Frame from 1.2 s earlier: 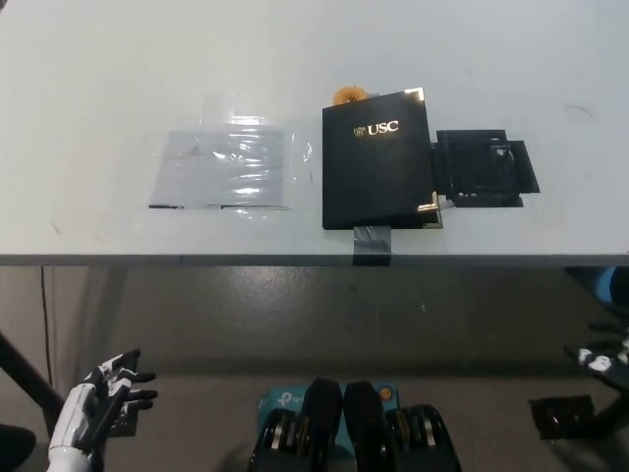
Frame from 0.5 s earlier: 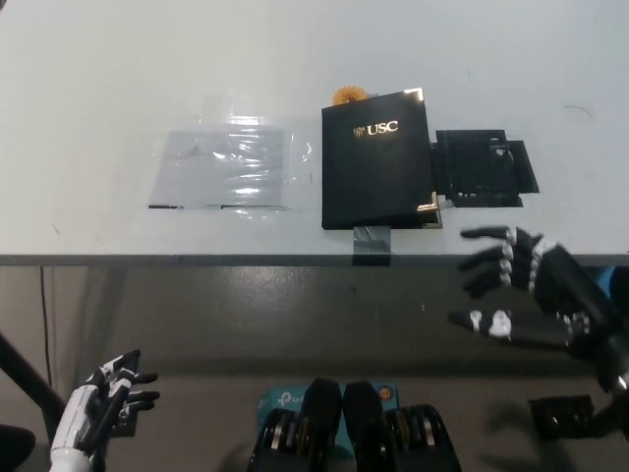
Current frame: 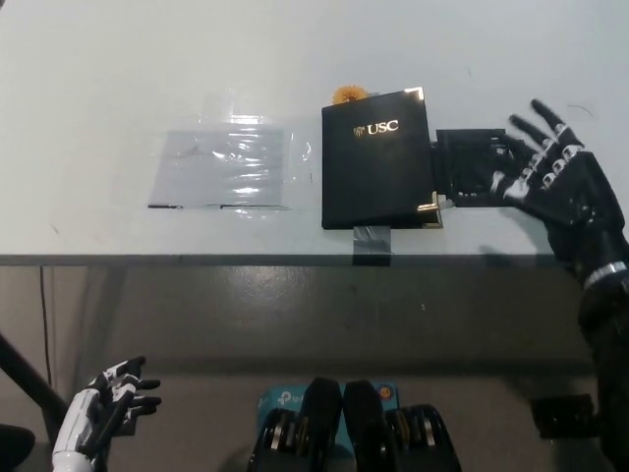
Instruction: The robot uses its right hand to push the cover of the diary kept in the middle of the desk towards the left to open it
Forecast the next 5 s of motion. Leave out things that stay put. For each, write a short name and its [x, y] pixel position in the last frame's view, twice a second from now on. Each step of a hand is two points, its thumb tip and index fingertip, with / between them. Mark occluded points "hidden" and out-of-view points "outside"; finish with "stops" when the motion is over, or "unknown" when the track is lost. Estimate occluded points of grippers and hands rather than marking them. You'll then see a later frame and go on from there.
black USC diary: [379, 162] [379, 162] [371, 161] [369, 160] [369, 159] [364, 156] [363, 153] [353, 152] [329, 160] [322, 163] [323, 162]
left robot hand: [131, 392]/[143, 359] [131, 397]/[143, 364] [134, 398]/[145, 365] [135, 398]/[147, 365] [137, 397]/[149, 363] [144, 400]/[156, 366] [152, 405]/[163, 371] [166, 405]/[181, 372] [184, 400]/[201, 369] [196, 398]/[214, 367] [197, 403]/[214, 372]
right robot hand: [475, 170]/[534, 102] [476, 163]/[499, 157] [428, 159]/[455, 160] [395, 154]/[434, 150] [375, 157]/[423, 145] [350, 152]/[410, 134] [292, 144]/[357, 119] [253, 155]/[314, 112] [241, 213]/[281, 142] [236, 226]/[265, 147] [250, 184]/[278, 98]

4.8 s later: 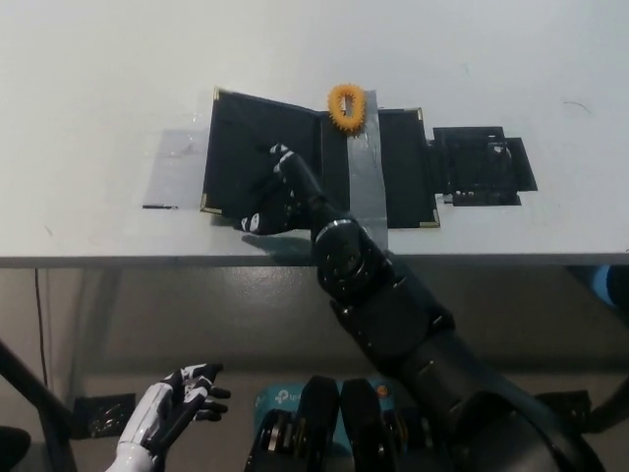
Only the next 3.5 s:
left robot hand: [202, 397]/[221, 367] [188, 412]/[204, 379] [185, 417]/[200, 383] [158, 414]/[170, 379] [156, 413]/[168, 378] [148, 406]/[163, 374] [140, 398]/[154, 364] [135, 396]/[147, 361]
right robot hand: [234, 225]/[258, 146] [273, 122]/[308, 26] [379, 107]/[438, 19] [574, 205]/[620, 179] [583, 359]/[627, 346] [591, 394]/[627, 379] [600, 386]/[627, 373] [607, 385]/[627, 373]

